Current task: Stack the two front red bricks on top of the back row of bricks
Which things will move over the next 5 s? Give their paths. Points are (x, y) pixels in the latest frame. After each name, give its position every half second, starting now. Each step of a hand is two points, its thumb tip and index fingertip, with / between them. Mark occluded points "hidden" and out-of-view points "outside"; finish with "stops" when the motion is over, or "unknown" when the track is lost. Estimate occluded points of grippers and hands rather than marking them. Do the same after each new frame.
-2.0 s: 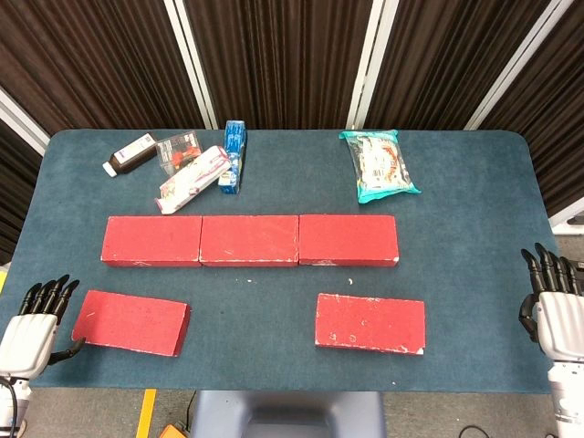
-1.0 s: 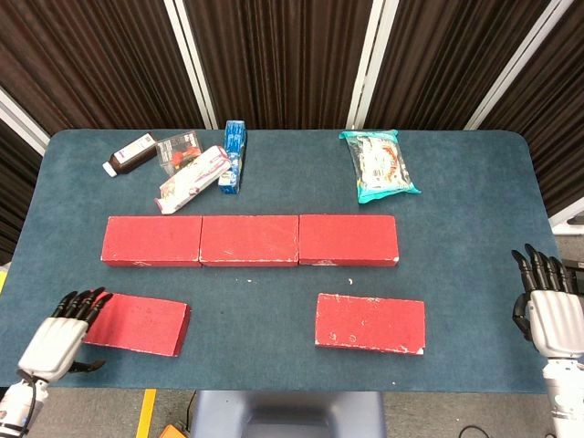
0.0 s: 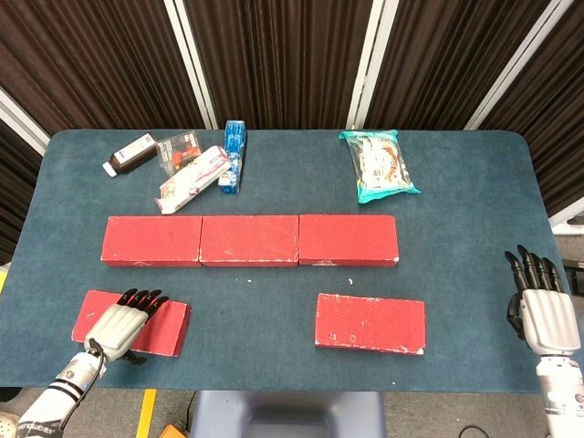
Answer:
red brick: (131, 323) (131, 323) (131, 321) (131, 320) (130, 318) (128, 317) (121, 310) (139, 284) (197, 258) (209, 238) (204, 231)
left robot hand: (146, 360)/(168, 297) (139, 353)/(158, 293) (132, 350)/(148, 290) (126, 347)/(141, 288) (121, 345)/(137, 287) (117, 343)/(134, 287) (110, 338)/(128, 280) (130, 310)/(147, 251) (191, 281)/(204, 226) (204, 264)/(212, 207) (199, 257)/(204, 202)

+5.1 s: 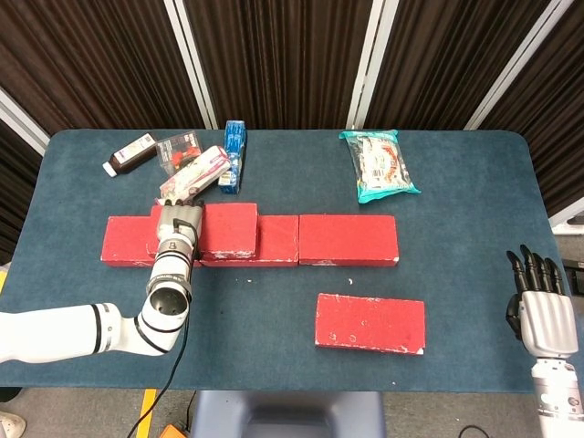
red brick: (203, 231) (207, 233) (204, 235) (196, 234) stops
left robot hand: (198, 256)/(203, 202) (202, 258)/(207, 203) (200, 260)/(204, 205) (193, 260)/(197, 205) (189, 261)/(193, 207) (188, 262)/(192, 208) (187, 262)/(192, 207) (186, 261)/(192, 207) (187, 263)/(192, 209) stops

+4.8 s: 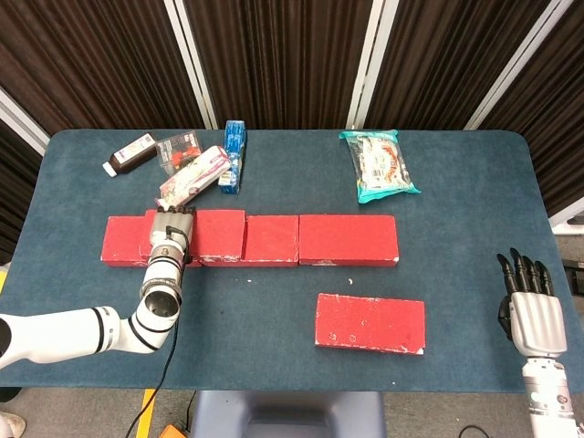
left robot hand: (190, 263)/(194, 208) (192, 265)/(195, 207) (193, 264)/(195, 205) (198, 264)/(207, 201) (168, 274)/(174, 207) (93, 307)/(80, 242) (53, 336)/(30, 275) (53, 336)/(30, 275) (54, 336)/(31, 275) (56, 337)/(35, 276) (53, 336)/(30, 276)
right robot hand: (511, 339)/(497, 254) (512, 339)/(497, 254) (512, 339)/(497, 254) (513, 340)/(499, 255) (511, 342)/(496, 256) (494, 345)/(474, 263) (443, 350)/(415, 279) (386, 355)/(357, 291) (370, 354)/(343, 291) (373, 352)/(347, 289) (370, 356)/(342, 292)

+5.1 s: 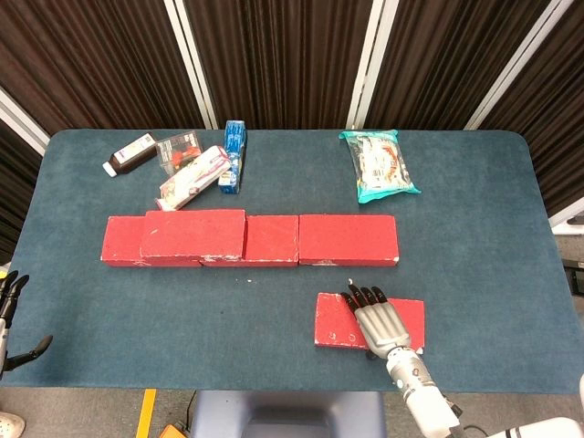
chipped red brick: (370, 323) (370, 323) (370, 320) (370, 320) (370, 319) (368, 317) (343, 272) (311, 240) (307, 235) (304, 234) (299, 234)
right robot hand: (370, 357)/(341, 293) (373, 355)/(349, 292) (376, 351)/(352, 289) (375, 352)/(351, 290) (373, 352)/(349, 290) (371, 348)/(348, 288) (348, 306)/(325, 243) (313, 270)/(293, 213) (309, 262)/(289, 207) (306, 262)/(285, 207) (301, 261)/(281, 205)

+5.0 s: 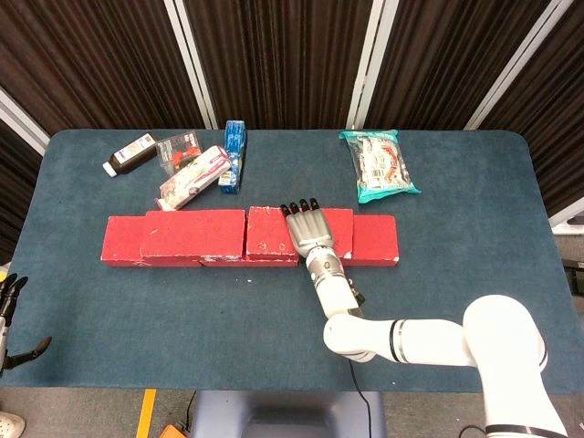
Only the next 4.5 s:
right robot hand: (301, 261)/(281, 205) (297, 263)/(277, 208) (297, 264)/(277, 208) (295, 261)/(276, 205) (292, 261)/(274, 205) (292, 261)/(273, 206) (289, 260)/(270, 205) (298, 262)/(275, 203) (380, 297)/(364, 240) (467, 312)/(474, 255)

